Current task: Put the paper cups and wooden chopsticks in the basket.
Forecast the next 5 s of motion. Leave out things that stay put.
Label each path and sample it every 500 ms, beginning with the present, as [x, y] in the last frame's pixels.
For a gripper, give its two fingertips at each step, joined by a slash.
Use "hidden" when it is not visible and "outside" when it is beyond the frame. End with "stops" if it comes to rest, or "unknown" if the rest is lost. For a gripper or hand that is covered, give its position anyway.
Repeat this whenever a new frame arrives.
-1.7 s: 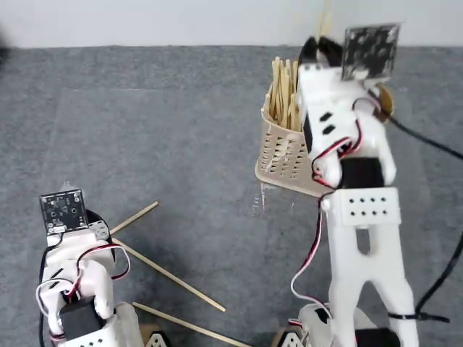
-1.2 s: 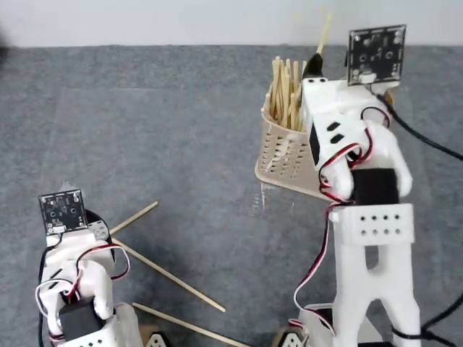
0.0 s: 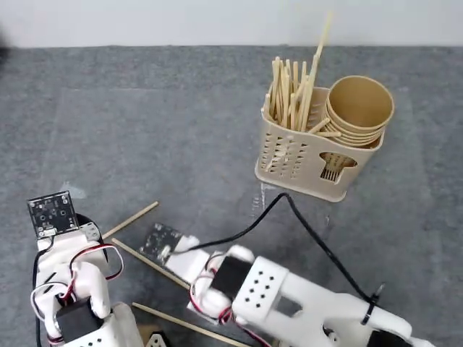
wooden chopstick: [102, 236] [102, 236] [102, 236] [101, 235] [94, 224] [81, 207] [83, 208] [74, 194] stops
wooden chopstick: [169, 275] [169, 275] [169, 275] [168, 276] [164, 282] [165, 281] [171, 270] [185, 254] [200, 233] [204, 226] [205, 226]
wooden chopstick: [195, 327] [195, 327] [195, 327] [195, 323] [199, 309] [198, 309] [200, 308] [203, 312] hidden hidden hidden
right gripper: [198, 293]/[213, 272] [201, 303]/[217, 273] [202, 313]/[220, 278] [198, 325]/[214, 287] [195, 311]/[208, 285] [194, 310]/[205, 286] [192, 307]/[204, 281] [188, 308]/[201, 274] [178, 307]/[191, 278] [180, 297]/[194, 273] [187, 294]/[201, 272]

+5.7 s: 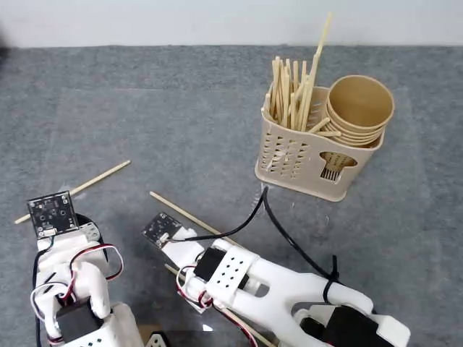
wooden chopstick: [220, 306] [220, 306] [219, 306] [219, 303] [220, 300] stops
right gripper: [199, 293]/[211, 273] [195, 292]/[208, 273] [195, 293]/[208, 273] [196, 294]/[209, 275] [200, 288]/[215, 267] [204, 282]/[220, 259] [206, 276]/[224, 252] [202, 272]/[221, 249] [196, 270]/[214, 244] [189, 268]/[208, 240] [184, 265]/[204, 234]

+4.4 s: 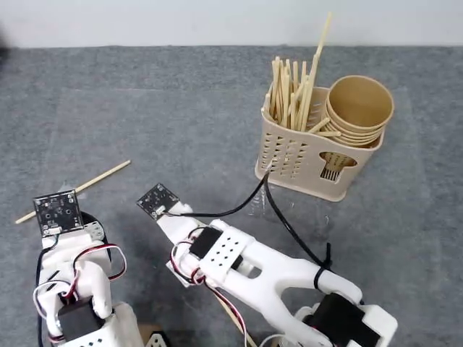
wooden chopstick: [205, 226] [205, 226] [205, 226] [204, 226] [203, 227] [203, 226] [198, 237] [204, 203] [252, 75] [307, 61] [305, 80]
wooden chopstick: [218, 297] [219, 298] [216, 268] hidden hidden hidden [198, 241] [208, 210] [255, 80] [306, 63] [301, 81]
right gripper: [190, 269]/[208, 241] [185, 265]/[205, 235] [179, 238]/[197, 213] [174, 227]/[188, 207] [169, 220]/[179, 206] [169, 216]/[174, 210] [166, 218]/[171, 213] [181, 184]/[186, 179] [242, 64]/[251, 60] [301, 23]/[313, 21] [300, 61]/[309, 61]

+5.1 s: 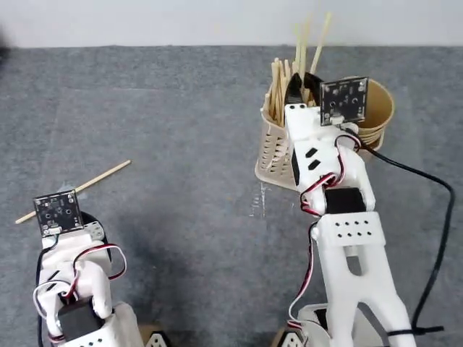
wooden chopstick: [73, 192] [73, 192] [73, 192] [73, 192] [73, 192] [73, 192] [73, 192] [74, 193] [74, 190] [69, 179] hidden
wooden chopstick: [302, 85] [302, 125] stops
wooden chopstick: [297, 87] [304, 129] [305, 135] stops
left gripper: [72, 212]/[77, 210] [72, 212]/[77, 210] [74, 210]/[80, 209] [84, 211]/[89, 210] [92, 193]/[100, 201] [100, 175]/[111, 192] [108, 162]/[120, 184] [112, 167]/[119, 180] [115, 168]/[117, 173] [115, 133]/[119, 138] [156, 63]/[161, 66]
right gripper: [297, 73]/[305, 72] [289, 82]/[327, 77] [238, 181]/[243, 179] [239, 205]/[244, 202] [238, 204]/[244, 202] [238, 204]/[243, 202] [238, 204]/[243, 202] [238, 204]/[243, 202] [237, 207]/[242, 205] [228, 226]/[233, 223] [222, 235]/[226, 232]

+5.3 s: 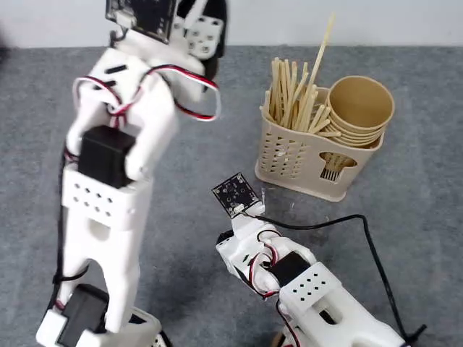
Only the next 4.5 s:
left gripper: [211, 0]/[216, 0] [289, 0]/[295, 0] [267, 29]/[285, 36] [183, 40]/[190, 41] [123, 109]/[128, 109] [117, 155]/[122, 155] [116, 185]/[121, 184] [116, 203]/[122, 202] [120, 218]/[125, 217] [124, 233]/[129, 232]
right gripper: [221, 236]/[225, 233] [221, 236]/[225, 233] [221, 236]/[225, 233] [226, 228]/[231, 225] [255, 190]/[260, 189] [283, 199]/[288, 198] [293, 216]/[298, 215] [295, 229]/[300, 228] [297, 239]/[302, 238] [300, 249]/[305, 247]

